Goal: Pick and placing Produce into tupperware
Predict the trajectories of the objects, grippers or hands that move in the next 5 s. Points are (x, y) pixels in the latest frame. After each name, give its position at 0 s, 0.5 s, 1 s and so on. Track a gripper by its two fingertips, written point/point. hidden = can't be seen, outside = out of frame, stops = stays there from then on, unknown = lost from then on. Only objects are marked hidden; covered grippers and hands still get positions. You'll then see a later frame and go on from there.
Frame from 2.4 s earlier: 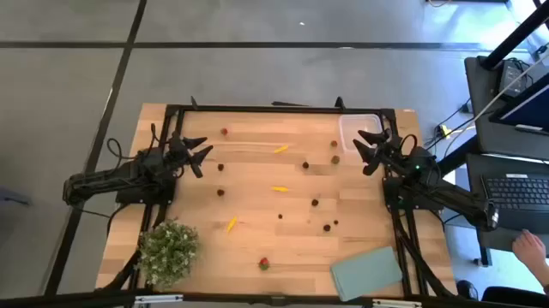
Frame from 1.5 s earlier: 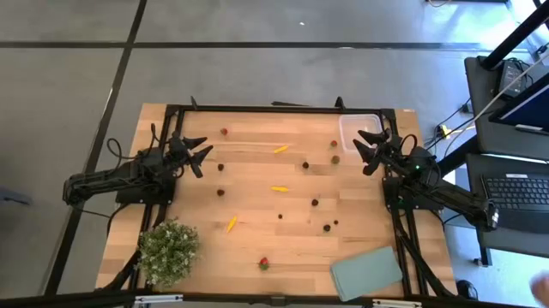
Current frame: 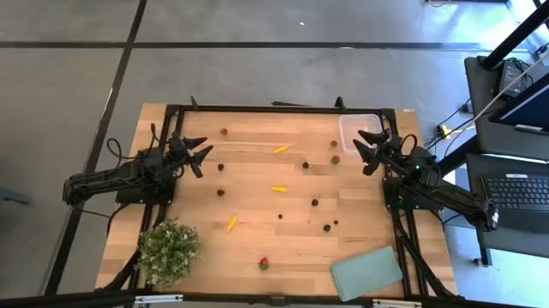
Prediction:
robot's right gripper: (353, 140)/(358, 131) (353, 140)/(358, 132) (353, 140)/(357, 132) (354, 139)/(357, 132) (354, 139)/(357, 133) (353, 140)/(356, 133) (352, 142)/(356, 133) (347, 142)/(354, 128) (330, 136)/(337, 119) (330, 159)/(333, 143) (336, 166)/(330, 150)

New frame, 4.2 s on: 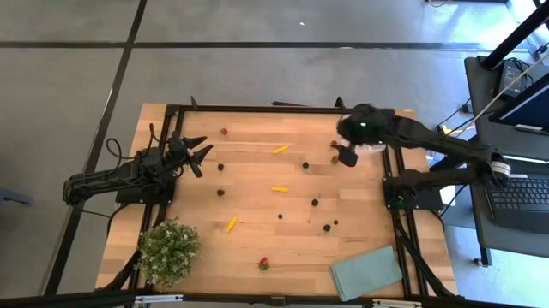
large strawberry: (335, 160) hidden hidden hidden hidden hidden hidden hidden hidden hidden (350, 140)
robot's right gripper: (332, 149)/(336, 132) (331, 165)/(330, 149) (337, 166)/(329, 152) (340, 166)/(332, 153) (340, 166)/(333, 156) (339, 162)/(336, 156) (320, 139)/(319, 132) (347, 128)/(350, 122) (352, 141)/(355, 136) (351, 143)/(356, 135) (346, 120)/(348, 109)

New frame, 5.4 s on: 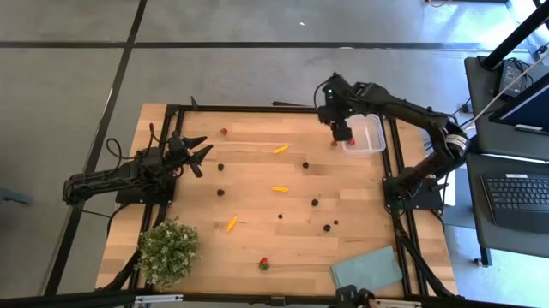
robot's right gripper: (328, 126)/(326, 116) (329, 141)/(326, 134) (328, 144)/(327, 136) (326, 145)/(324, 131) (337, 152)/(334, 140) (335, 148)/(332, 136) (334, 149)/(331, 137) (338, 153)/(335, 142) (337, 151)/(336, 146) (335, 143)/(335, 141) (331, 140)/(331, 137)

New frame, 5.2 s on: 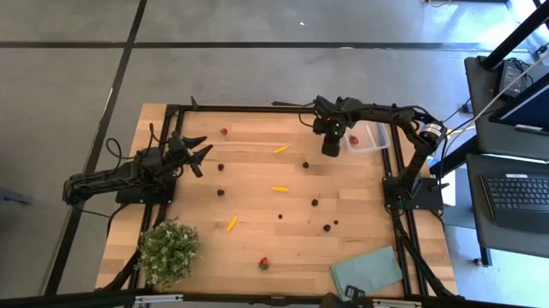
robot's right gripper: (329, 144)/(330, 139) (328, 145)/(336, 142) (326, 151)/(335, 148) (328, 152)/(334, 150) (329, 151)/(330, 150) (324, 141)/(324, 141) (356, 128)/(356, 128) (360, 137)/(360, 137) (359, 139)/(363, 138) (345, 123)/(356, 120) (313, 132)/(321, 126)

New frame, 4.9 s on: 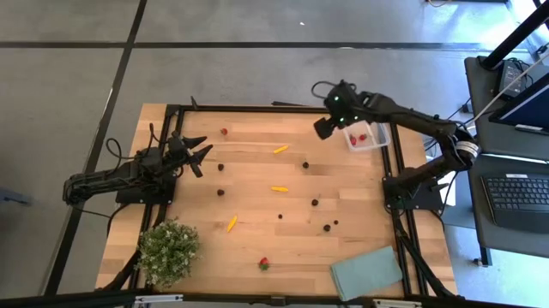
blackberry: (305, 165) (305, 165) hidden hidden hidden hidden hidden hidden (357, 143) (357, 143) hidden
robot's right gripper: (318, 128)/(326, 123) (304, 149)/(311, 143) (300, 162)/(306, 157) (299, 164)/(304, 159) (301, 161)/(302, 161) (299, 144)/(299, 144) (341, 114)/(341, 114) (353, 129)/(353, 129) (354, 131)/(356, 131) (331, 133)/(336, 128) (314, 163)/(312, 150)

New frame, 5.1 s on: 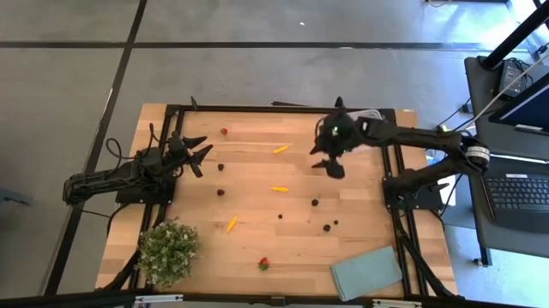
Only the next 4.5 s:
robot's right gripper: (313, 168)/(310, 155) (322, 182)/(317, 172) (323, 196)/(316, 188) (323, 202)/(315, 195) (319, 201)/(315, 196) (317, 196)/(317, 196) (309, 157)/(309, 157) (345, 126)/(345, 126) (357, 132)/(357, 132) (359, 136)/(360, 135)

